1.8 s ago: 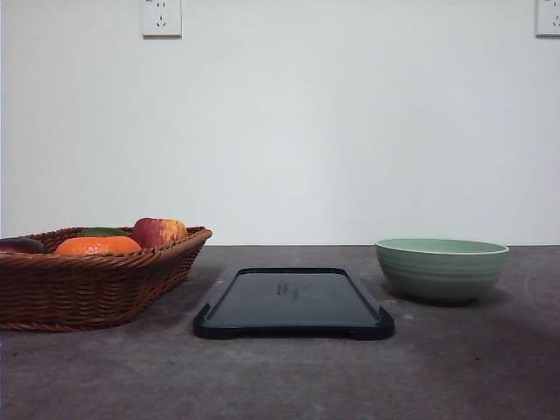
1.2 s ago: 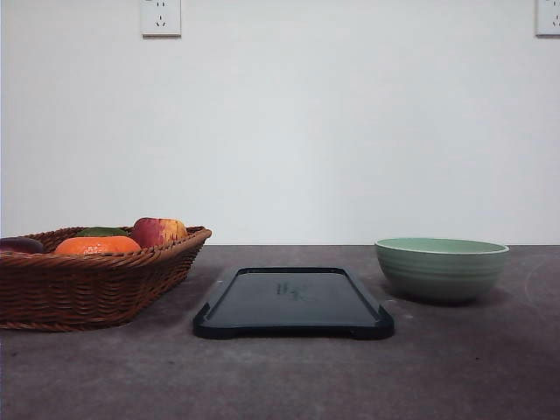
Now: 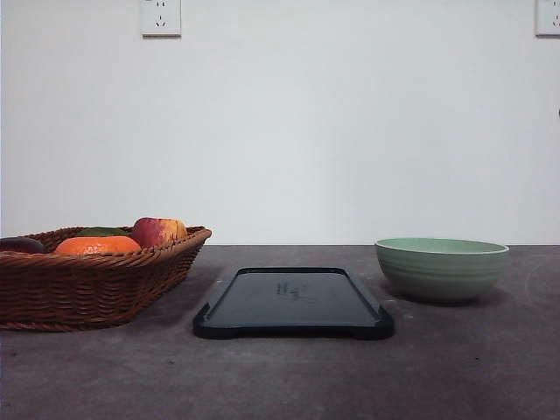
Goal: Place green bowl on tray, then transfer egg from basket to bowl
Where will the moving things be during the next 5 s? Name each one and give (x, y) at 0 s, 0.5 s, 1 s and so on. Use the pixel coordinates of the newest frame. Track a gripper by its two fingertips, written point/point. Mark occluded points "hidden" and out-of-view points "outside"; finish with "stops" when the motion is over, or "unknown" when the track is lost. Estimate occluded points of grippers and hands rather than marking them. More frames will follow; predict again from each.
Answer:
green bowl: (442, 270) (442, 270) (442, 270) (442, 270) (442, 270) (447, 268) (430, 217) (318, 216) (292, 252) (286, 264) (285, 265)
robot's left gripper: outside outside/(17, 119) stops
robot's right gripper: outside (526, 148)/(549, 156) (524, 124)/(555, 134) (510, 160)/(540, 167) (503, 238)/(531, 243) (506, 264)/(507, 264) (482, 205)/(482, 205) (361, 173)/(361, 173) (330, 238)/(330, 238) (318, 232)/(340, 236) (309, 118)/(329, 125)

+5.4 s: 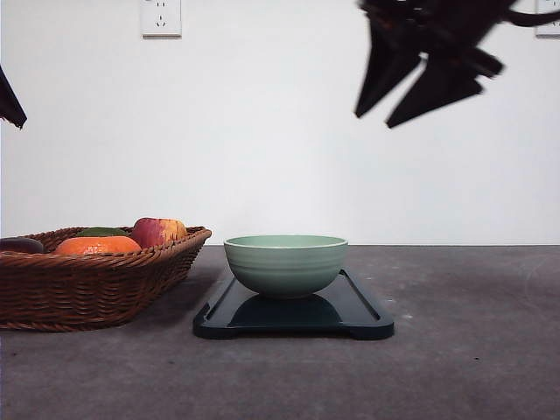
brown egg: hidden hidden hidden hidden hidden hidden hidden hidden hidden (130, 197) (222, 186)
robot's left gripper: outside/(16, 119) outside/(14, 121) (23, 145)/(59, 132) (96, 194)/(124, 191) (98, 244)/(126, 243) (101, 266)/(129, 266) (100, 268)/(128, 268) (106, 270)/(119, 270) (101, 262)/(114, 262) (143, 175)/(156, 171) (249, 137)/(261, 133)
robot's right gripper: (353, 118)/(375, 126) (441, 143)/(465, 152) (442, 116)/(465, 126) (442, 116)/(465, 126) (445, 118)/(470, 127) stops

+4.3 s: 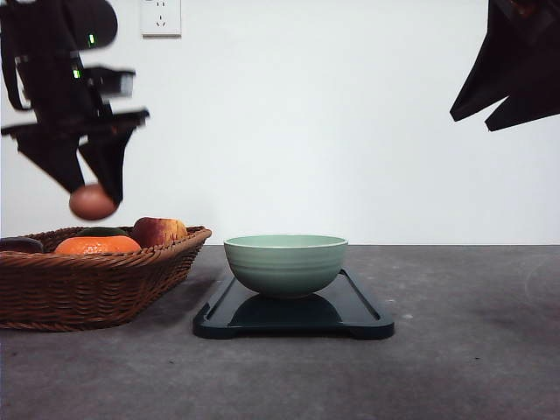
brown egg: (94, 202) (185, 190) (277, 178) (281, 242) hidden hidden hidden hidden hidden hidden hidden
robot's left gripper: (103, 200)/(117, 199) (212, 152)/(223, 146) (285, 171)/(298, 169) (291, 241)/(304, 241) (286, 265)/(307, 267) (292, 227)/(316, 226) (266, 146)/(291, 137) (173, 128)/(199, 117) (7, 118)/(40, 104) outside outside
robot's right gripper: (449, 119)/(473, 128) (449, 119)/(473, 128) (448, 119)/(473, 127) (448, 118)/(473, 126) (448, 118)/(473, 126) (448, 118)/(473, 126) (452, 125)/(477, 134) (453, 126)/(478, 134) (453, 126)/(478, 135) (464, 130)/(466, 131) (450, 115)/(451, 116)

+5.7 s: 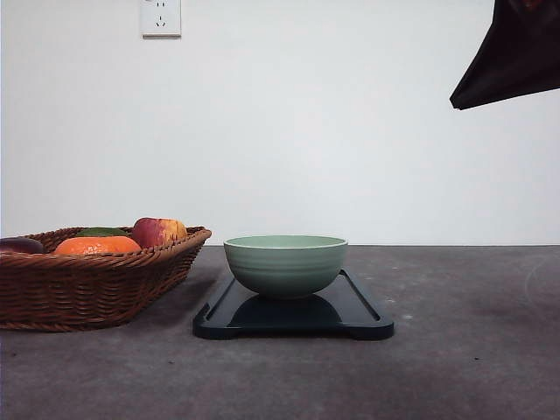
robot's right gripper: (445, 105)/(446, 106) (445, 105)/(446, 105) (444, 104)/(446, 104) (534, 118)/(535, 118) outside outside stops

